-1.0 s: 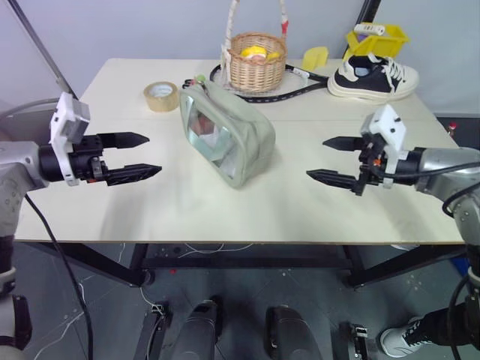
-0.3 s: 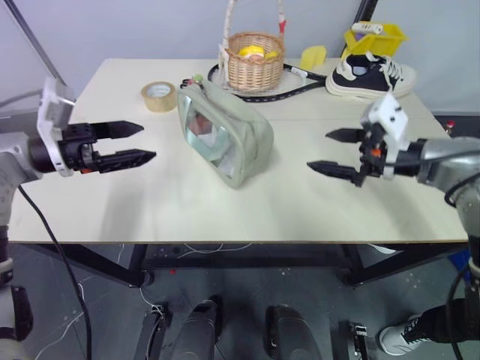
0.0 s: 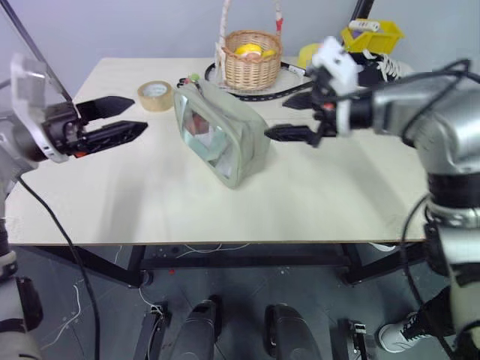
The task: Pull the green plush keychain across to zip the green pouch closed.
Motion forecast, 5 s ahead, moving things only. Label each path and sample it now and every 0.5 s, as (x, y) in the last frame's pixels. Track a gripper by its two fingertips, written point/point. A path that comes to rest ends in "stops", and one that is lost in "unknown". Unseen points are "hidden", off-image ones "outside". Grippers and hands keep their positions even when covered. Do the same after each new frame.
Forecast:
green pouch with clear window: (224, 133) (223, 128) (218, 116) (232, 152) (249, 166) (256, 169) (256, 169) (259, 168) (260, 166) (261, 163) (260, 161)
green plush keychain: (197, 79) (190, 74) (175, 62) (170, 125) (181, 146) (189, 148) (189, 148) (191, 147) (203, 138) (217, 126) (251, 124)
left gripper: (135, 101)/(149, 124) (133, 104)/(146, 129) (132, 109)/(146, 133) (140, 113)/(153, 138) (144, 115)/(156, 140) (145, 116)/(157, 142) (155, 119)/(166, 145) (155, 121)/(165, 148) (179, 120)/(187, 139) (206, 115)/(212, 127) (251, 119)/(255, 125)
right gripper: (282, 104)/(264, 133) (219, 83)/(202, 100) (218, 98)/(211, 106) (245, 138)/(239, 152) (266, 153)/(260, 167) (275, 151)/(269, 165) (266, 146)/(271, 170) (304, 144)/(304, 177) (309, 147)/(305, 168) (311, 148)/(305, 164) (311, 148)/(304, 160)

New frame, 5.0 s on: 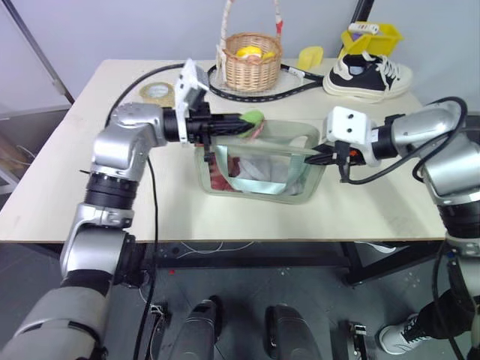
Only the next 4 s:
green plush keychain: (251, 124) (254, 137) (254, 137) (256, 136) (276, 140) (320, 151) (365, 161) (331, 192) (325, 192)
left gripper: (251, 119)/(255, 125) (222, 94)/(232, 128) (207, 139)/(215, 156) (211, 144)/(215, 152) (213, 147)/(216, 152) (212, 150)/(215, 154) (211, 152)/(215, 157) stops
right gripper: (311, 148)/(304, 160) (311, 151)/(304, 163) (311, 151)/(305, 163) (289, 113)/(281, 148) (278, 116)/(272, 152) (320, 137)/(316, 158) (362, 158)/(361, 164) (337, 175)/(326, 187) (346, 157)/(323, 176)

